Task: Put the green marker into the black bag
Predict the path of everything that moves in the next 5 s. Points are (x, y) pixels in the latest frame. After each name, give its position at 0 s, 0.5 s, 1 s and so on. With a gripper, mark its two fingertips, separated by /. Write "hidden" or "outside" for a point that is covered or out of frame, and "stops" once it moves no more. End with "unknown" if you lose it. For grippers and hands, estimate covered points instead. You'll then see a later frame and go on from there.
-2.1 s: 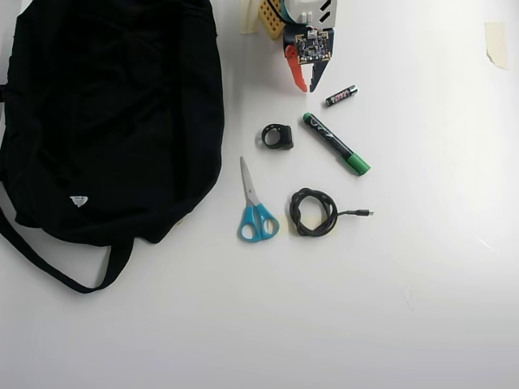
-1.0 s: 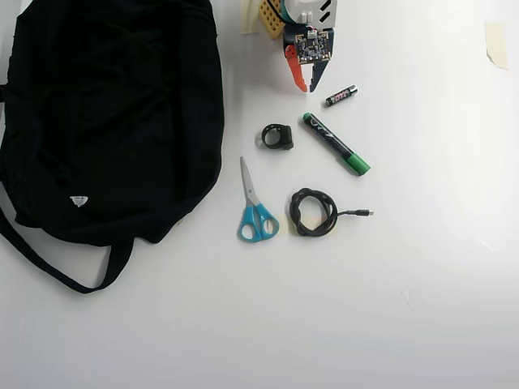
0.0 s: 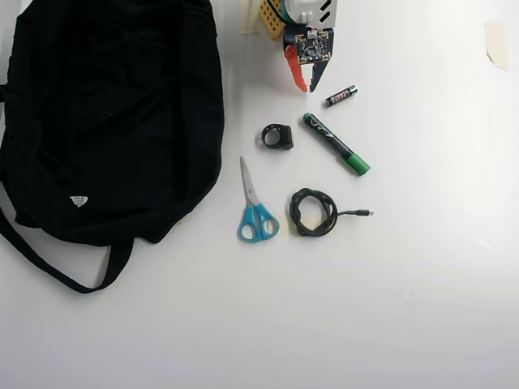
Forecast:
gripper: (310, 91)/(309, 91) (313, 100)/(313, 100) (324, 118)/(324, 118) (337, 129)/(337, 129) (336, 164)/(335, 164) (344, 192)/(344, 192) (337, 220)/(337, 220) (339, 220)/(339, 220) (340, 182)/(340, 182) (345, 152)/(345, 152) (339, 128)/(339, 128)

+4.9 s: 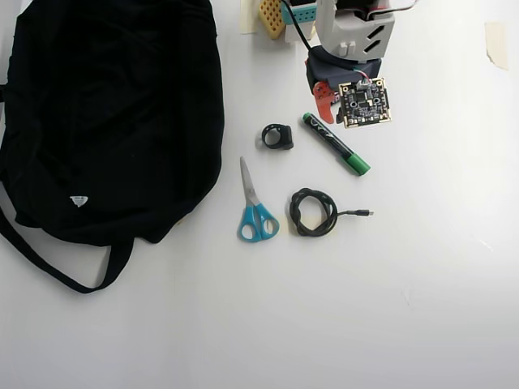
gripper: (337, 131)/(337, 131) (342, 116)/(342, 116) (351, 112)/(351, 112) (345, 108)/(345, 108) (332, 107)/(332, 107) (329, 117)/(329, 117) (332, 123)/(327, 133) (335, 133)/(330, 144) (339, 132)/(332, 149) stops

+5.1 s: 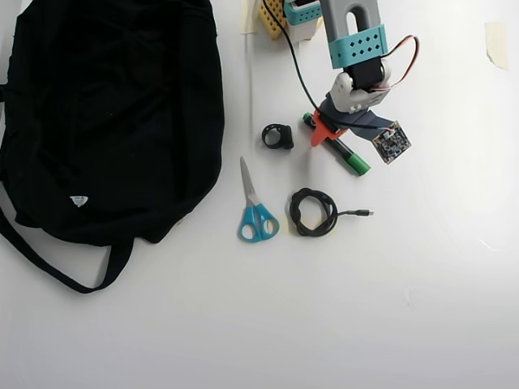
green marker: (337, 143) (337, 143) (338, 142) (341, 140) (341, 140) (343, 140) (348, 135) (342, 114) (336, 94) (318, 77) (283, 67)
gripper: (339, 135)/(332, 151) (339, 136)/(332, 152) (338, 135)/(331, 151) (338, 135)/(336, 140) (338, 135)/(336, 140) (339, 136)/(337, 140) (345, 133)/(343, 138) (347, 114)/(345, 119) (340, 94)/(337, 99) (324, 80)/(321, 84) (292, 80)/(287, 83)

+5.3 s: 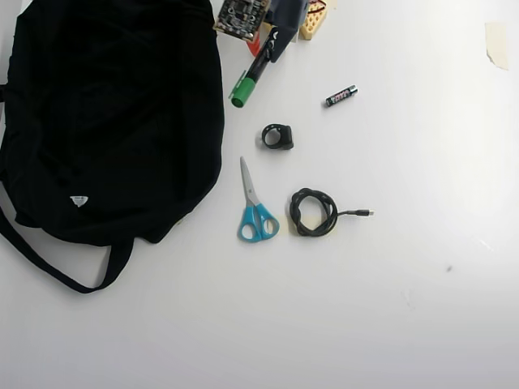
green marker: (261, 60) (213, 51) (164, 41) (116, 32) (115, 81) stops
gripper: (270, 71)/(264, 72) (247, 67)/(240, 65) (197, 34)/(192, 30) (130, 49)/(125, 45) (134, 59)/(125, 50) (278, 139)/(263, 141) (324, 133)/(324, 133) (309, 107)/(309, 107) (308, 84)/(308, 84) (309, 82)/(309, 82) (311, 86)/(310, 86)

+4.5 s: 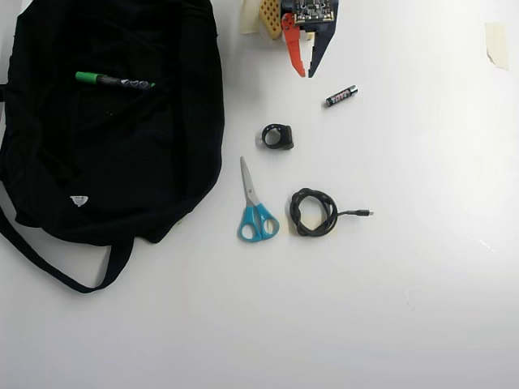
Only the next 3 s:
gripper: (309, 82)/(309, 82) (311, 86)/(310, 86) (308, 96)/(308, 96) stops

